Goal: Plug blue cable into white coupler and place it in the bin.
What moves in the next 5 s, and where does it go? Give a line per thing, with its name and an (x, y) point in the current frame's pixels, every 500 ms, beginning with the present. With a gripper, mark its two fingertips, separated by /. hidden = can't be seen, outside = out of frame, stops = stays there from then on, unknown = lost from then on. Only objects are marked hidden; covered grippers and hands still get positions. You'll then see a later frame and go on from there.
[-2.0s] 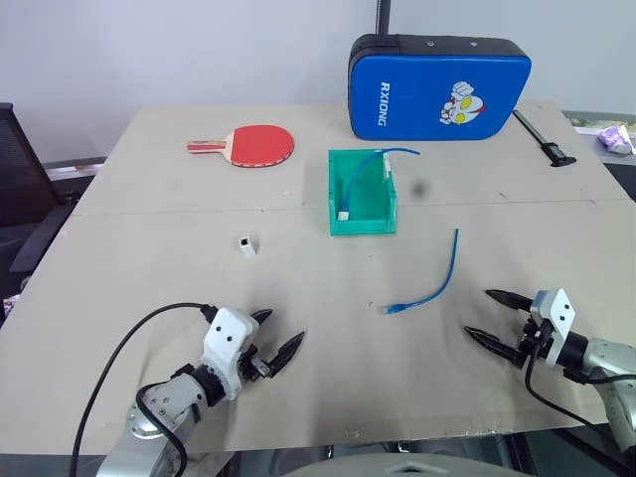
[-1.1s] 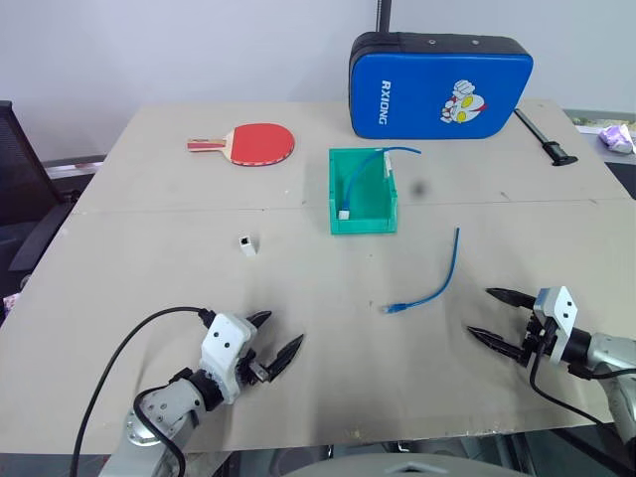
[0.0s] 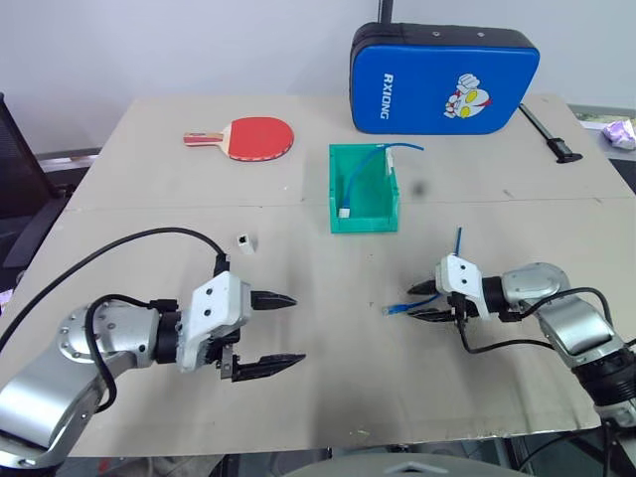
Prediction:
blue network cable: (441, 286) (440, 282) (408, 266) (408, 266) (408, 265) (412, 246) (433, 196) (429, 200) (423, 209) (429, 200) (440, 186)
left gripper: (297, 302)/(306, 356) (296, 303)/(305, 356) (295, 294)/(305, 346) (330, 264)/(338, 303) (348, 263)/(349, 288) (358, 268)/(360, 274) (393, 251)/(394, 255) (396, 261)/(397, 265) (395, 265)/(396, 269) (370, 261)/(377, 267) (328, 253)/(346, 263)
right gripper: (406, 291)/(407, 314) (395, 290)/(396, 296) (366, 262)/(368, 284) (422, 276)/(412, 314) (448, 282)/(431, 325) (441, 273)/(423, 313) (408, 259)/(392, 281) (403, 241)/(398, 249) (393, 245)/(389, 254) (396, 238)/(391, 247) (404, 222)/(399, 230)

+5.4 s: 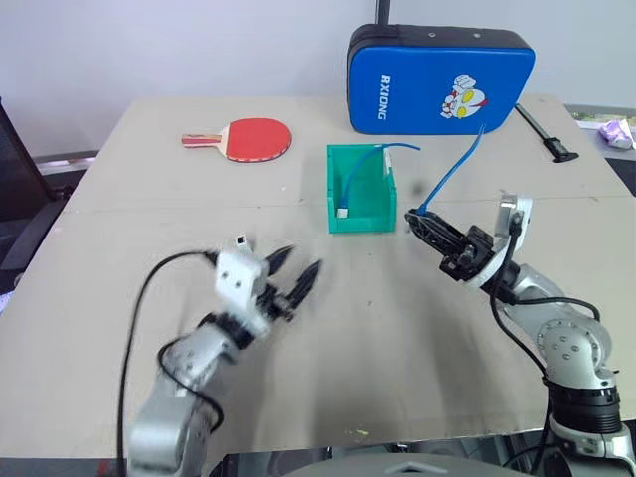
blue network cable: (448, 175) (436, 169) (424, 168) (401, 152) (388, 122) (381, 123) (373, 136) (363, 161) (358, 184) (354, 193) (358, 196)
white coupler: (246, 245) (259, 243) (275, 241) (313, 228) (346, 213) (346, 217) hidden hidden hidden hidden hidden
left gripper: (295, 246)/(321, 260) (255, 256)/(282, 259) (270, 245)/(290, 247) (309, 226)/(322, 228) (344, 208)/(358, 215) (343, 211)/(358, 219) (340, 221)/(354, 228) (337, 236)/(351, 242) (336, 248)/(349, 255) (335, 255)/(348, 262) (338, 257)/(351, 264)
right gripper: (410, 210)/(405, 216) (393, 214)/(388, 221) (384, 215)/(379, 222) (367, 206)/(361, 215) (354, 186)/(347, 194) (348, 191)/(341, 198) (345, 202)/(339, 208) (344, 218)/(338, 224) (342, 235)/(335, 241) (340, 243)/(334, 249) (342, 243)/(335, 249)

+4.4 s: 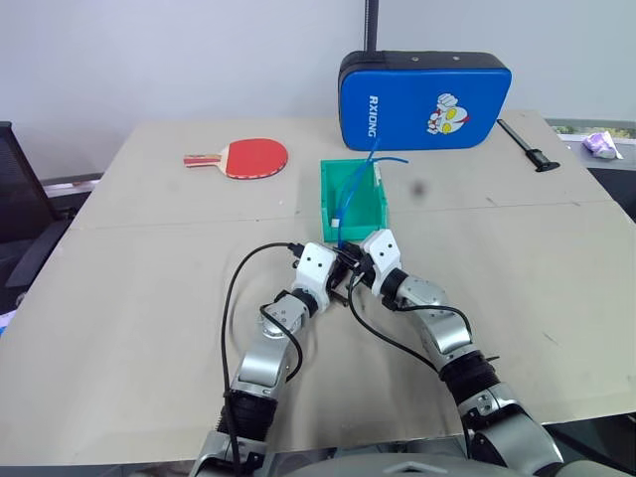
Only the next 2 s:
blue network cable: (354, 193) (357, 195) (361, 197) (373, 161) (361, 108)
white coupler: hidden hidden hidden (362, 223) (349, 185)
left gripper: (335, 254)/(348, 261) (337, 257)/(350, 264) (333, 255)/(359, 275) (308, 227)/(342, 253) (290, 212)/(324, 239)
right gripper: (340, 242)/(334, 248) (342, 243)/(335, 249) (343, 243)/(336, 249) (357, 211)/(350, 218) (348, 163)/(341, 169)

